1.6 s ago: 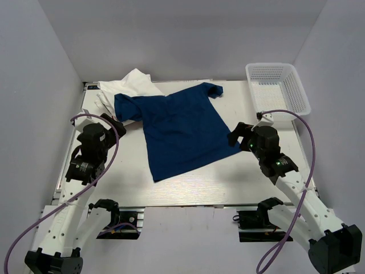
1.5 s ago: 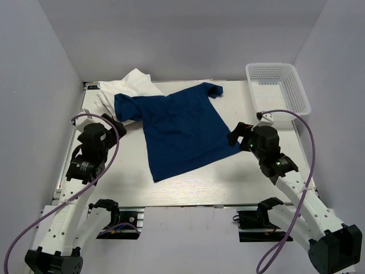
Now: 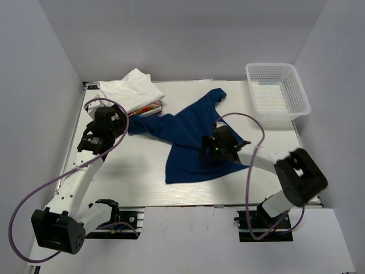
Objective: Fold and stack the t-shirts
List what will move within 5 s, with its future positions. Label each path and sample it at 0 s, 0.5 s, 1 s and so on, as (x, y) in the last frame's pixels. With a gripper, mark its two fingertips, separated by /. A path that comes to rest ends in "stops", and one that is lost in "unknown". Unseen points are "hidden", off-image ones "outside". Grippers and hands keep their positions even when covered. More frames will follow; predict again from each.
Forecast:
navy blue t-shirt: (197, 143) (208, 153) (218, 163) (218, 163) (218, 163) (218, 163) (218, 162) (216, 155) (211, 139) (209, 136) (207, 132)
stack of folded shirts with white top: (131, 98) (131, 98) (130, 98) (121, 96) (106, 90) stops
robot's left gripper: (111, 131)/(127, 120) (117, 120)/(134, 110) (121, 113)/(136, 105) (106, 109)/(121, 103) (88, 100)/(103, 97) (84, 92)/(101, 85) (129, 140)/(144, 133) (143, 148)/(155, 144) (152, 148)/(152, 148) (147, 142)/(147, 142) (146, 135)/(146, 135)
robot's right gripper: (200, 156)/(215, 156) (218, 159)/(236, 160) (214, 158)/(231, 157) (211, 153)/(227, 152) (210, 149)/(226, 148) (211, 144)/(228, 144) (231, 169)/(248, 173) (223, 142)/(239, 145) (216, 131)/(233, 131) (206, 181)/(221, 175) (224, 180)/(224, 180)

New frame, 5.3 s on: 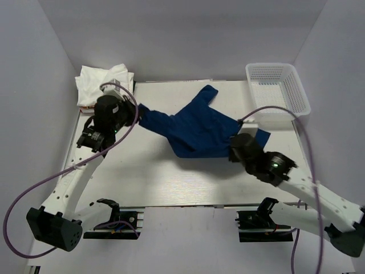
navy blue t-shirt: (201, 126) (192, 118) (163, 123) (170, 149) (185, 156) (185, 155) (185, 155) (185, 155) (185, 152) stops
robot's left gripper: (143, 110)/(143, 110) (111, 68)/(111, 68) (28, 63)/(28, 63) (94, 42)/(94, 42) (139, 98)/(155, 93) (140, 99)/(157, 96) (149, 108)/(165, 105) (159, 106)/(159, 106) (158, 86)/(173, 84) (150, 105)/(166, 102) (149, 125)/(164, 122)
robot's right gripper: (231, 147)/(231, 147) (270, 94)/(270, 94) (296, 86)/(296, 86) (265, 92)/(265, 92) (228, 106)/(245, 105) (218, 115)/(235, 113) (218, 135)/(233, 134) (217, 138)/(232, 137) (217, 137)/(232, 136) (217, 131)/(233, 131) (220, 132)/(235, 132)

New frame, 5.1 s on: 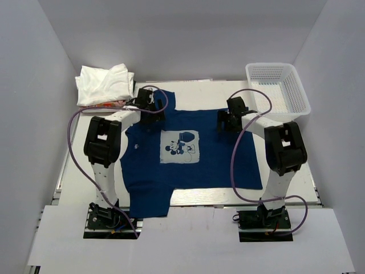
navy blue t-shirt: (185, 152) (184, 137) (184, 130) (184, 130) (184, 130) (184, 130) (185, 127) (185, 120) (186, 115) stops
robot's left gripper: (148, 123)/(163, 120) (149, 103)/(163, 100) (142, 118)/(158, 115) (129, 181)/(146, 172) (144, 188)/(144, 188) (146, 182)/(146, 182) (154, 158)/(154, 158) (157, 119)/(157, 119) (148, 101)/(148, 101) (142, 111)/(156, 102) (148, 124)/(161, 117)
robot's right gripper: (219, 131)/(235, 132) (218, 113)/(233, 114) (220, 116)/(236, 116) (229, 139)/(245, 144) (238, 148)/(253, 156) (242, 156)/(255, 163) (247, 157)/(247, 157) (244, 134)/(244, 134) (244, 120)/(245, 120) (231, 116)/(247, 121) (220, 124)/(235, 127)

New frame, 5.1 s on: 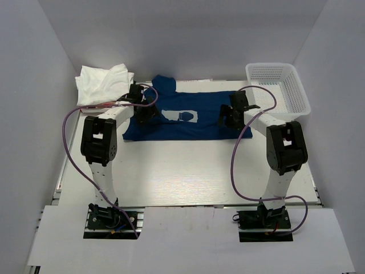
navy blue t-shirt: (186, 114) (186, 114) (187, 114) (187, 115) (184, 121) (181, 144) (180, 155) stops
robot's left gripper: (149, 123)/(160, 117) (158, 116)/(159, 116) (162, 100)/(175, 95) (149, 103)/(164, 100) (141, 126)/(157, 121) (133, 166)/(148, 157) (140, 161)/(154, 152) (149, 147)/(163, 139) (153, 118)/(168, 111) (138, 108)/(153, 103) (137, 114)/(150, 108)
robot's right gripper: (220, 126)/(235, 129) (221, 129)/(236, 132) (221, 129)/(237, 131) (222, 127)/(238, 130) (222, 126)/(238, 129) (221, 157)/(236, 160) (220, 156)/(236, 158) (220, 152)/(236, 156) (224, 129)/(240, 134) (225, 119)/(242, 123) (227, 119)/(243, 123)

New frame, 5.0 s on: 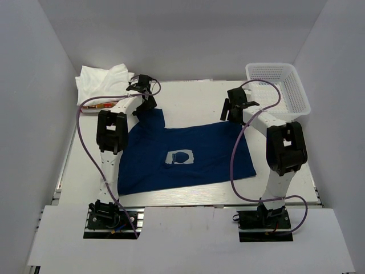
robot's left gripper: (137, 114)/(150, 109) (145, 107)/(147, 107) (148, 108)/(148, 108) (147, 110)/(147, 110) (143, 132)/(143, 132) (137, 164)/(139, 164) (133, 162)/(147, 153) (146, 158)/(160, 152) (154, 174)/(168, 171) (145, 154)/(162, 150) (143, 148)/(159, 142)
robot's right gripper: (227, 119)/(243, 123) (225, 116)/(240, 120) (232, 120)/(236, 122) (235, 123)/(235, 123) (238, 128)/(238, 128) (240, 135)/(240, 135) (234, 131)/(251, 137) (227, 135)/(244, 139) (227, 138)/(243, 142) (221, 138)/(237, 140) (216, 142)/(232, 144)

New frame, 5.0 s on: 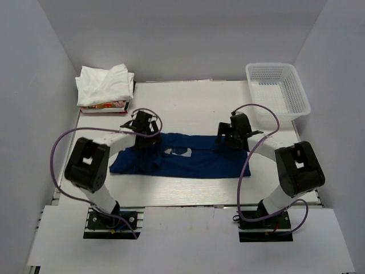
navy blue t-shirt: (182, 155) (187, 140) (187, 139) (187, 139) (187, 139) (187, 139) (187, 139) (187, 132) (186, 121) (186, 117) (185, 116)
robot's left gripper: (143, 148)/(159, 142) (177, 98)/(190, 95) (190, 97)/(201, 94) (186, 71)/(200, 70) (171, 120)/(186, 119) (164, 184)/(179, 183) (174, 193)/(177, 192) (181, 180)/(181, 180) (175, 136)/(175, 136) (172, 120)/(172, 120) (161, 113)/(176, 108)
robot's right gripper: (216, 142)/(232, 144) (199, 182)/(212, 177) (197, 204)/(205, 192) (194, 190)/(204, 178) (202, 186)/(217, 181) (209, 191)/(216, 189) (211, 189)/(212, 189) (207, 176)/(207, 176) (204, 136)/(204, 136) (202, 117)/(202, 117) (193, 112)/(208, 111)

